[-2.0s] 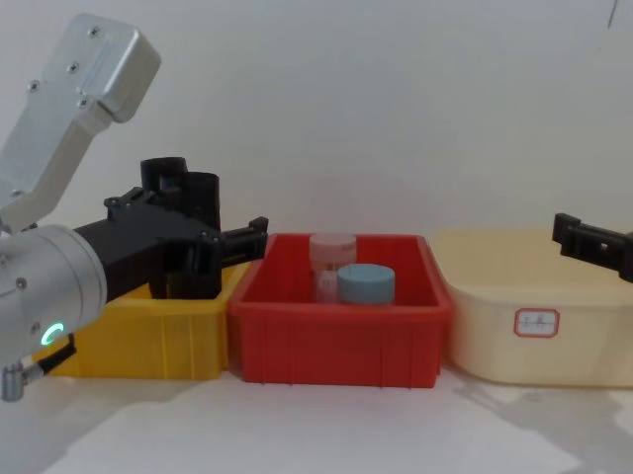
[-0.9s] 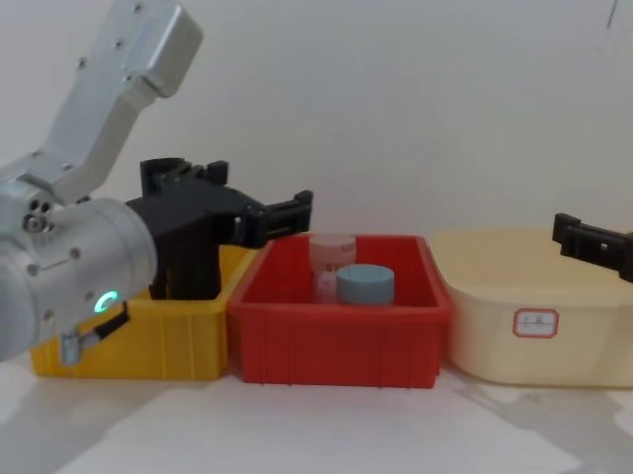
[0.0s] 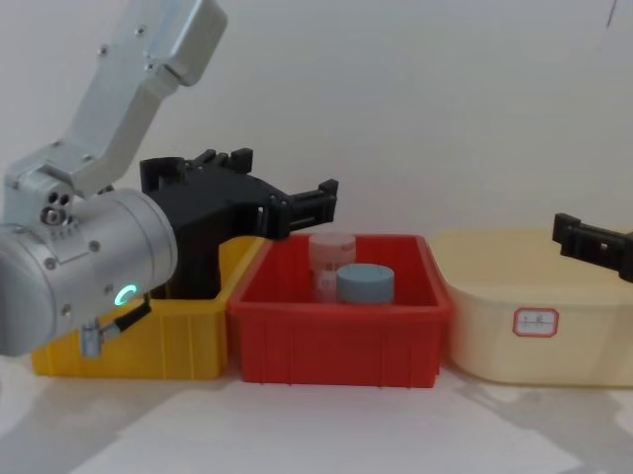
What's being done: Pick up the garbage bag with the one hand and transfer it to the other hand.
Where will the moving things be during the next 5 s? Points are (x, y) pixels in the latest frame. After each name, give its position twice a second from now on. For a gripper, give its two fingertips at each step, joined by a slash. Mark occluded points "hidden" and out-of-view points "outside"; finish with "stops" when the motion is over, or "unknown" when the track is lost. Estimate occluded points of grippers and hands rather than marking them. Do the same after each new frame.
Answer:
black garbage bag roll: (193, 263) (193, 263) (193, 263) (193, 263) (193, 263) (193, 263) (204, 223) (234, 135) (288, 67) (353, 82) (419, 97)
red plastic bin: (340, 310) (340, 310) (340, 310) (340, 310) (340, 310) (340, 310) (347, 309) (354, 308) stops
robot's left gripper: (253, 153)/(334, 187) (197, 164)/(279, 197) (145, 183)/(227, 213) (150, 188)/(230, 210) (145, 193)/(223, 208) (172, 199)/(232, 208) (207, 178)/(244, 183) (232, 53)/(268, 55) outside outside (456, 29)/(492, 21)

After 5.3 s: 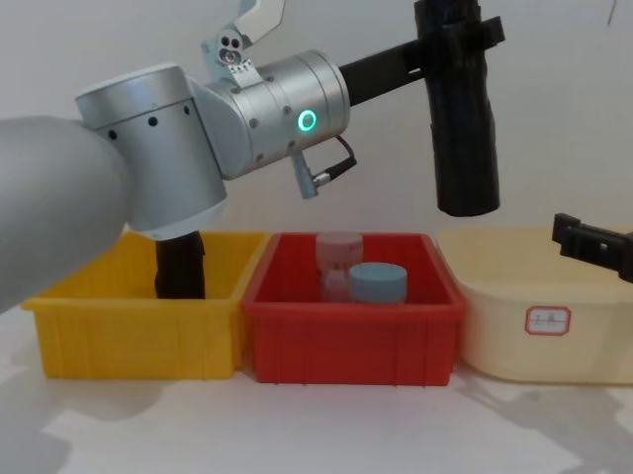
black garbage bag roll: (458, 106) (464, 107) (466, 108) (467, 108) (467, 108) (466, 106) (464, 104) (465, 97) (508, 87) (594, 139) hidden
robot's left gripper: (464, 33)/(498, 24) (468, 35)/(503, 26) (470, 36)/(504, 26) (470, 36)/(504, 26) (471, 36)/(504, 26) (470, 36)/(504, 26) (470, 36)/(504, 26) (461, 39)/(517, 22) (453, 41)/(524, 20) stops
robot's right gripper: (555, 231)/outside (527, 201)/(615, 185) (479, 176)/(560, 157) (458, 175)/(533, 156) (440, 171)/(511, 154) (417, 161)/(478, 147) (420, 151)/(455, 142) (418, 141)/(452, 133) (452, 129)/(487, 122) (565, 140)/(601, 134) (625, 173)/outside

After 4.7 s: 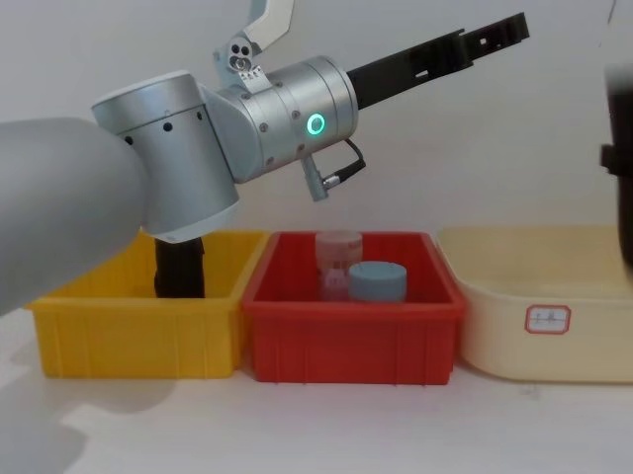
robot's left gripper: (453, 41)/(524, 20) (437, 37)/(508, 16) (366, 22)/(435, 4) (262, 9)/outside (203, 5)/outside (186, 4)/outside (181, 3)/outside stops
robot's right gripper: (604, 155)/outside (614, 168)/outside (552, 133)/(621, 113) (492, 116)/(558, 97) (430, 151)/(493, 132) (388, 187)/(450, 166) (368, 212)/(426, 189) (355, 248)/(409, 222) (345, 270)/(397, 242) (345, 278)/(396, 252) (351, 283)/(402, 257)

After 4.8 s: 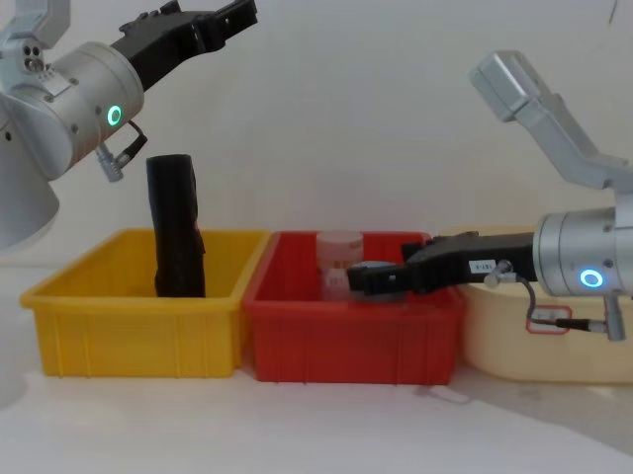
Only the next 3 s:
toothpick jar with blue lid: (377, 309) (380, 309) (381, 293) (407, 216) (448, 174) (508, 225) (539, 287)
robot's right gripper: (349, 281)/(400, 254) (356, 284)/(400, 262) (356, 266)/(390, 249) (362, 185)/(396, 169) (433, 129)/(468, 113) (478, 180)/(514, 163) (490, 191)/(546, 163)

